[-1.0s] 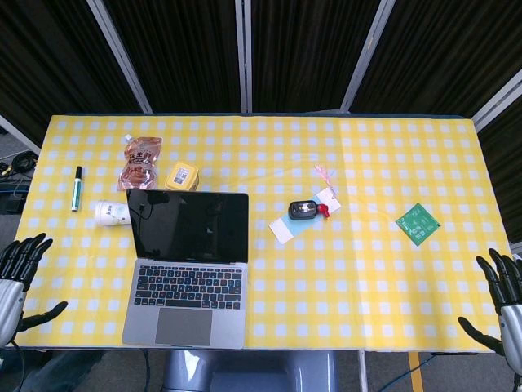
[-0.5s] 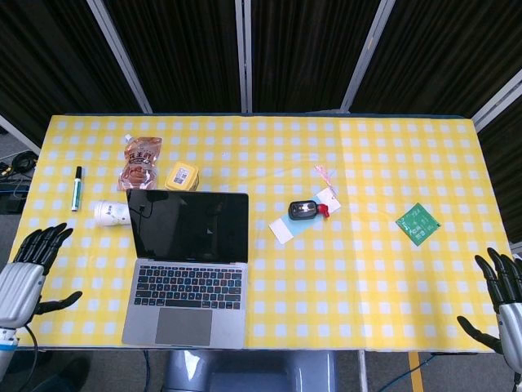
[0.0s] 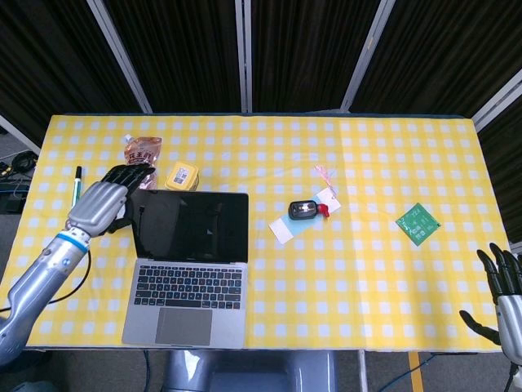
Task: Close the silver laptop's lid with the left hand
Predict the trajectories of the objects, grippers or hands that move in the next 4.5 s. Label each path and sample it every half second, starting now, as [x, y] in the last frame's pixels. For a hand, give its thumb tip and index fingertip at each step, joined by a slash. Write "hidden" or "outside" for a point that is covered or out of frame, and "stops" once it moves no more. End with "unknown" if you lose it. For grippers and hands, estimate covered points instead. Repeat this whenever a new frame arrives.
silver laptop: [188, 269] [188, 269] [187, 271] [187, 274] [190, 285] [190, 296] [189, 307] stops
left robot hand: [132, 219]/[154, 169] [153, 209]/[177, 176] [152, 207]/[174, 182] [150, 209]/[172, 191] [149, 229]/[175, 208] [143, 253]/[172, 231] [140, 280]/[170, 260] [147, 305]/[178, 289] [166, 332]/[193, 326] [170, 339]/[194, 334]

